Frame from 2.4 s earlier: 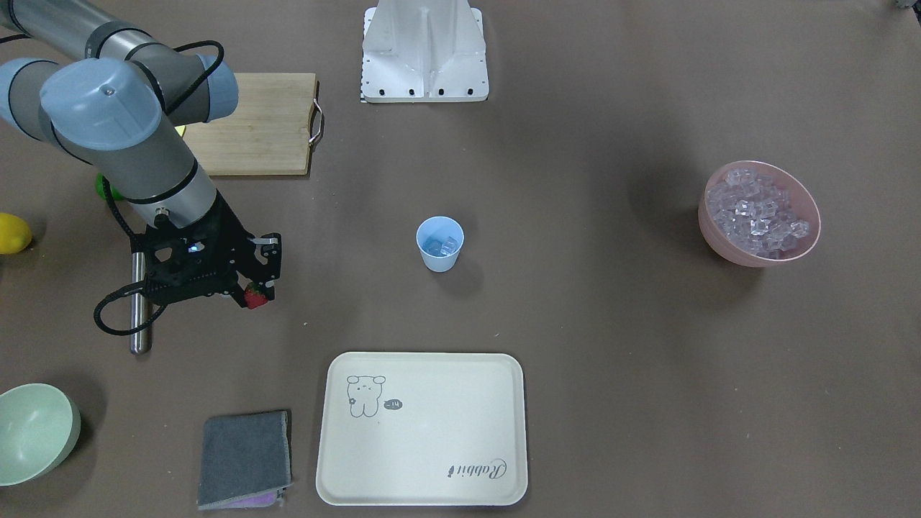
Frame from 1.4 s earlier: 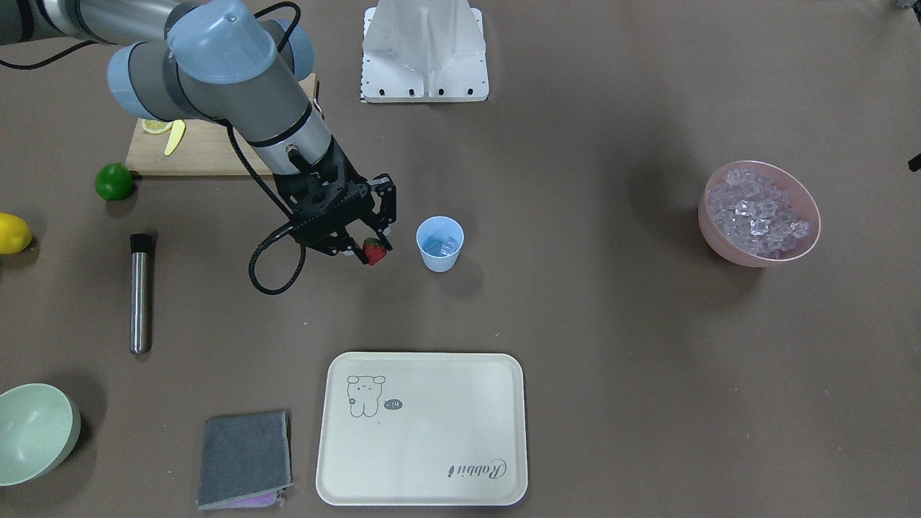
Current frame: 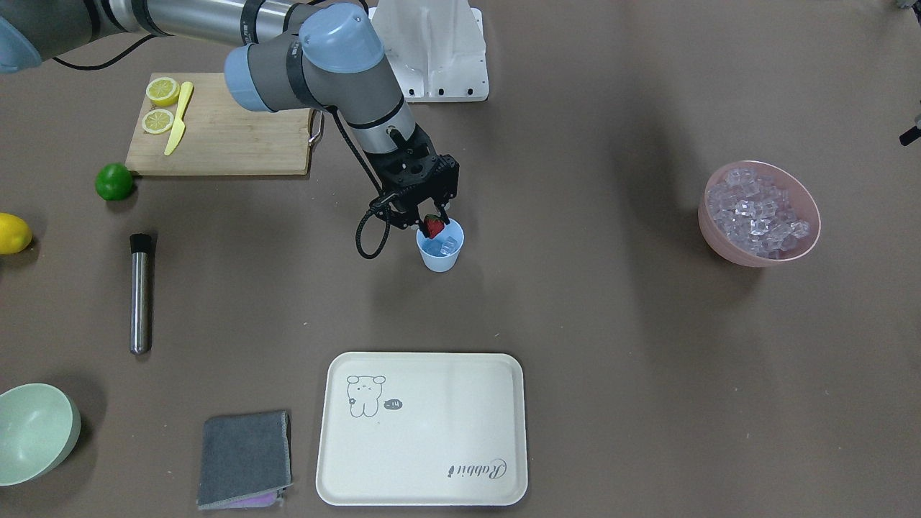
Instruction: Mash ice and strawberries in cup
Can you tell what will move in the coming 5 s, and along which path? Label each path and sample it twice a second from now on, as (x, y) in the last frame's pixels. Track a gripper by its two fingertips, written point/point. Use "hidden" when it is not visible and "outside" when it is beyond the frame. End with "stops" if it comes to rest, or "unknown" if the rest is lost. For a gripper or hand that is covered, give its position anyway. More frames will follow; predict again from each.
red strawberry: (433, 226) (437, 228) (434, 240) (432, 248) stops
robot's left gripper: outside/(905, 144) outside/(906, 143) outside/(906, 145) outside/(909, 148) outside/(909, 142) outside/(917, 143) outside outside outside stops
robot's right gripper: (444, 224)/(427, 235) (448, 230)/(432, 241) (454, 227)/(425, 247) (421, 233)/(372, 266) (313, 265)/(257, 297) (185, 285)/(126, 311) (114, 292)/(52, 310) (82, 299)/(18, 309) (108, 302)/(43, 311) (136, 296)/(74, 307) (141, 300)/(80, 315)

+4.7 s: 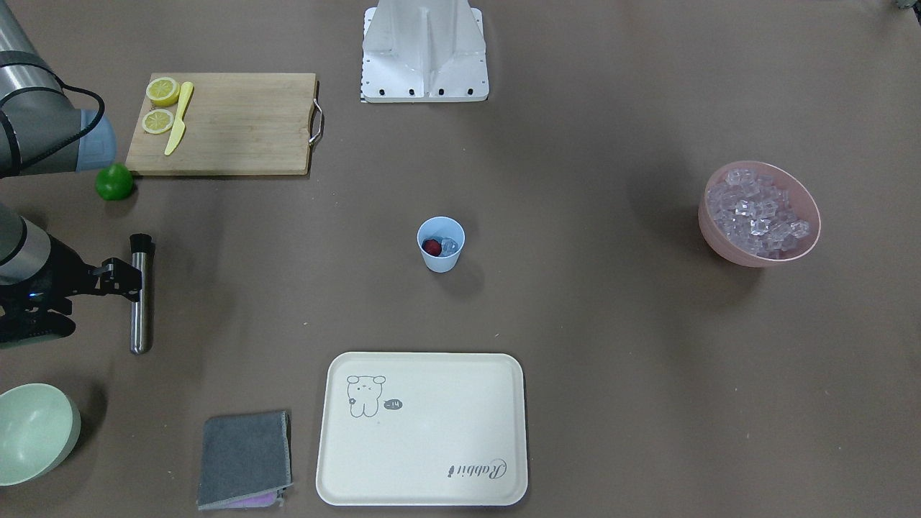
steel muddler with black tip: (140, 294) (140, 294) (140, 294) (140, 294) (140, 294) (138, 294) (135, 295) (134, 290) (135, 280) (135, 271) (146, 260)
robot's right gripper: (135, 297)/(73, 309) (145, 304)/(84, 318) (152, 309)/(92, 322) (164, 310)/(107, 323) (166, 314)/(116, 326) (161, 315)/(119, 325) (154, 317)/(126, 323) (139, 327)/(121, 331) (117, 338)/(97, 343) (126, 305)/(103, 312) (146, 279)/(121, 289)

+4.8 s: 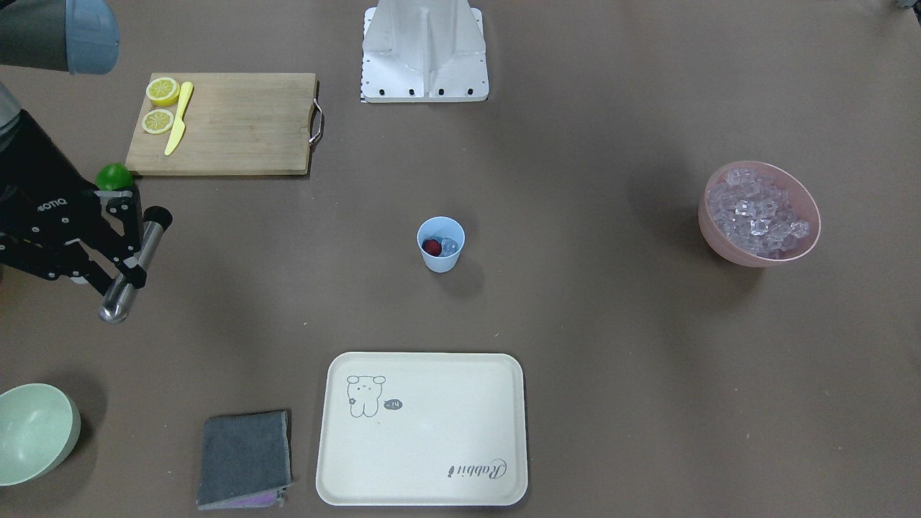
steel muddler with black tip: (135, 265) (163, 254) (205, 244) (277, 236) (325, 227) (359, 218) (386, 215) (409, 216) (418, 214) (427, 211) (436, 209)
robot's right gripper: (137, 285)/(112, 293) (162, 270)/(136, 281) (196, 250)/(169, 262) (277, 237)/(251, 249) (341, 214)/(317, 225) (368, 206)/(345, 216) (384, 206)/(362, 215) (412, 205)/(391, 213) (425, 201)/(405, 208) (430, 206)/(411, 212) (444, 199)/(425, 206)

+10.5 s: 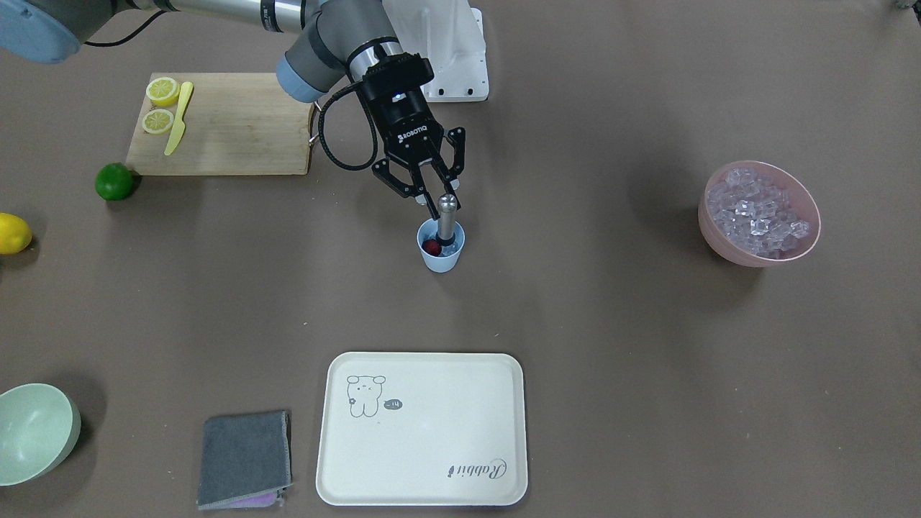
steel muddler with black tip: (448, 220) (415, 242) (382, 264) (326, 290) (242, 321) (183, 324) (136, 307) (91, 282) (102, 275) (117, 270) (122, 274)
robot's right gripper: (455, 214)/(437, 221) (429, 238)/(411, 248) (395, 257)/(376, 268) (318, 301)/(298, 312) (228, 340)/(210, 346) (162, 344)/(145, 347) (104, 332)/(87, 334) (85, 309)/(69, 311) (114, 287)/(99, 289) (124, 288)/(109, 290) (124, 299)/(108, 301)

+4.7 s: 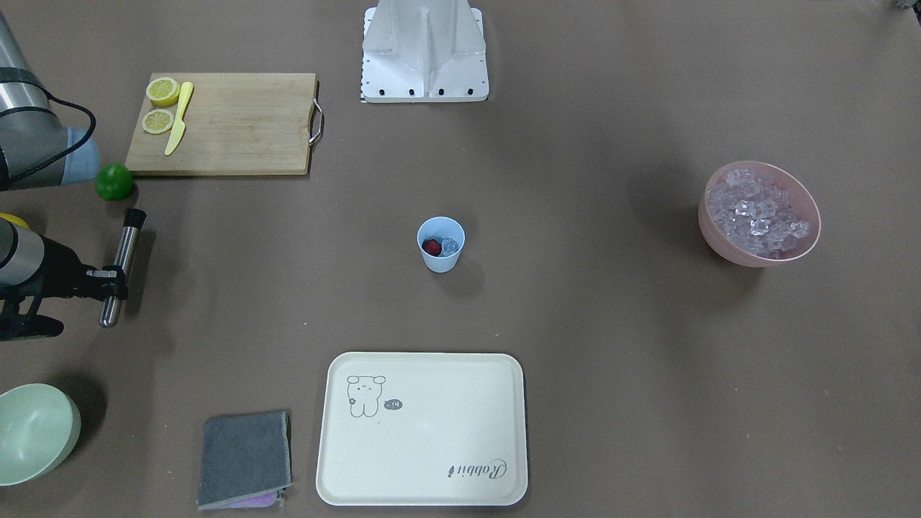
steel muddler with black tip: (122, 268) (121, 277) (123, 282) (127, 284) stops
robot's right gripper: (125, 293)/(110, 295) (125, 303)/(109, 304) (126, 307)/(110, 309) (133, 306)/(102, 309) (109, 311)/(55, 316) (36, 300)/outside outside outside outside outside outside

